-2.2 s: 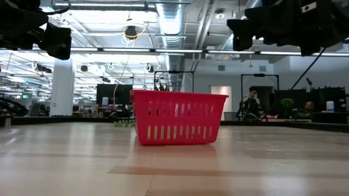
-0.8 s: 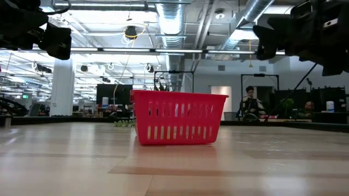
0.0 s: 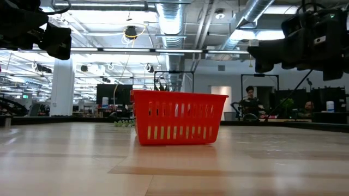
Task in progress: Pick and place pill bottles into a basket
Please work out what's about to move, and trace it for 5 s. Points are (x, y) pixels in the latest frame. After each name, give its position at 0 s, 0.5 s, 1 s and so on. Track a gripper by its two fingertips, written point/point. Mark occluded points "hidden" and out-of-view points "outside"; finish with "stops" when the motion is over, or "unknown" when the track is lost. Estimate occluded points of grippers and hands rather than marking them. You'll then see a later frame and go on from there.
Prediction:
robot's right gripper: (259, 44)/(249, 49) (257, 47)/(248, 52) (274, 9)/(262, 17) outside outside outside outside outside/(295, 7) (304, 29)/(293, 35) (303, 39)/(292, 44) (303, 38)/(292, 44)

